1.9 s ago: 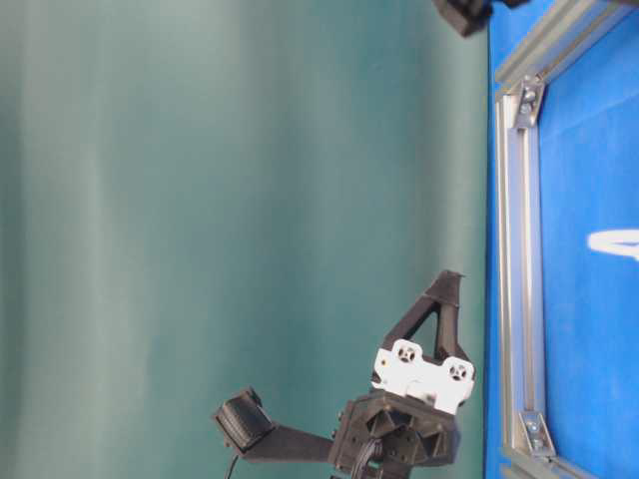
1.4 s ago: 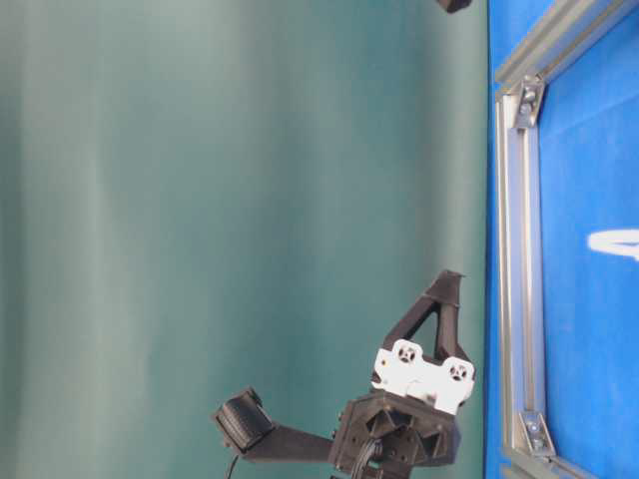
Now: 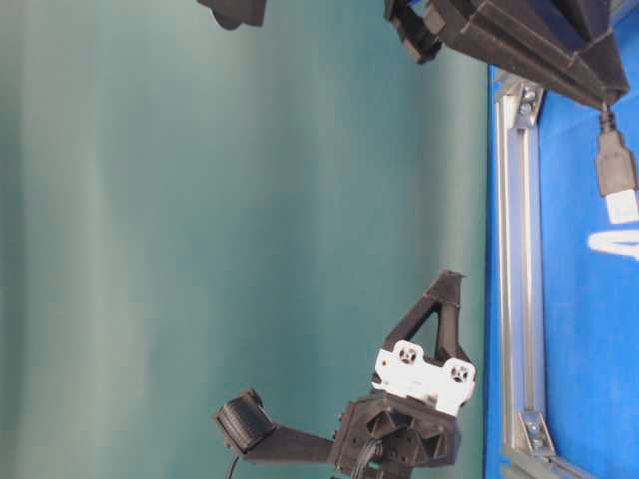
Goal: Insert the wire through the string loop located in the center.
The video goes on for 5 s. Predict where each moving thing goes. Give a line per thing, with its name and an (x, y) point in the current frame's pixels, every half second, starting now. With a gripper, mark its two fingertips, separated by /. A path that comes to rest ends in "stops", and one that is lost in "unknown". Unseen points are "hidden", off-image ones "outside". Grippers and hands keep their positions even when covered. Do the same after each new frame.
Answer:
black wire with USB plug: (615, 168) (615, 168) (615, 168) (616, 170) (618, 173) (621, 177) (623, 211) (626, 253) (627, 269) stops
left gripper: (461, 275)/(455, 272) (461, 275)/(455, 272) (461, 275)/(455, 272) (461, 275)/(455, 272) (461, 275)/(455, 272) (461, 275)/(455, 272) (462, 276)/(456, 273) (463, 276)/(457, 274) (485, 282)/(477, 280) (520, 292)/(511, 289) (582, 316)/(568, 308)
right gripper: (614, 99)/(604, 103) (614, 99)/(604, 103) (614, 99)/(604, 103) (616, 102)/(606, 106) (619, 106)/(609, 111) (621, 111)/(611, 117) (626, 153)/(616, 158) (631, 205)/(621, 208) (633, 226)/(623, 229) stops

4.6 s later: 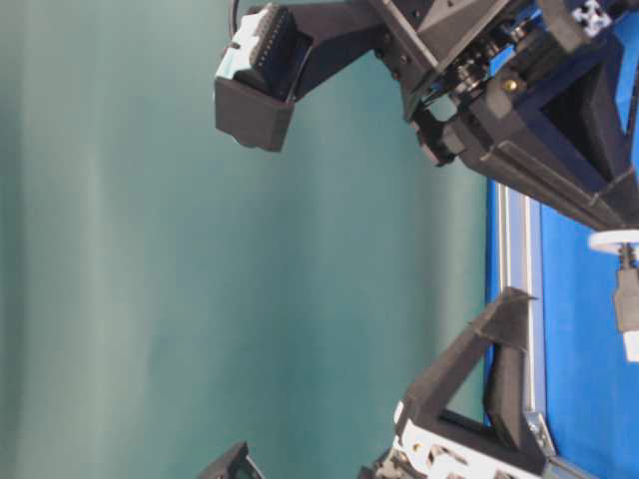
left gripper: (527, 294)/(517, 290) (586, 317)/(572, 310) (604, 317)/(579, 308) (624, 305)/(570, 293) (635, 315)/(605, 295) (637, 319)/(621, 296) (637, 319)/(621, 296) (637, 309)/(623, 291) (637, 296)/(625, 285) (637, 283)/(628, 279) (637, 281)/(629, 278)

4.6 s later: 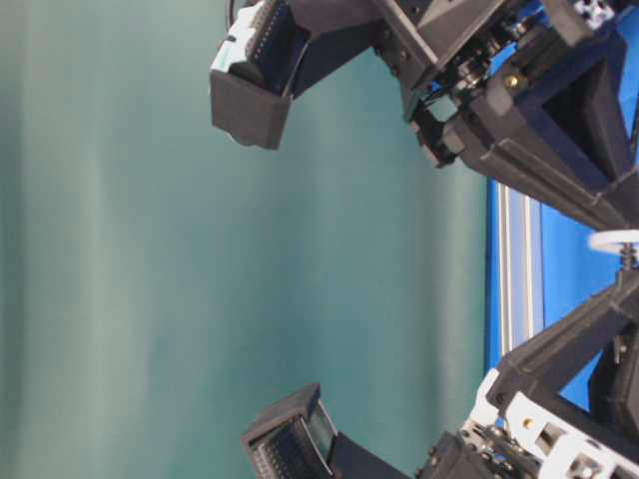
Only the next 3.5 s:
black wire with USB plug: (628, 265) (629, 266) (630, 267) (632, 333) (635, 429) (636, 463) stops
left gripper: (637, 280)/(628, 277) (637, 281)/(629, 278) (637, 282)/(630, 279) (637, 376)/(629, 374) outside outside outside outside
right gripper: (635, 227)/(625, 230) (637, 222)/(612, 234) (637, 217)/(599, 239) (637, 216)/(594, 241) stops

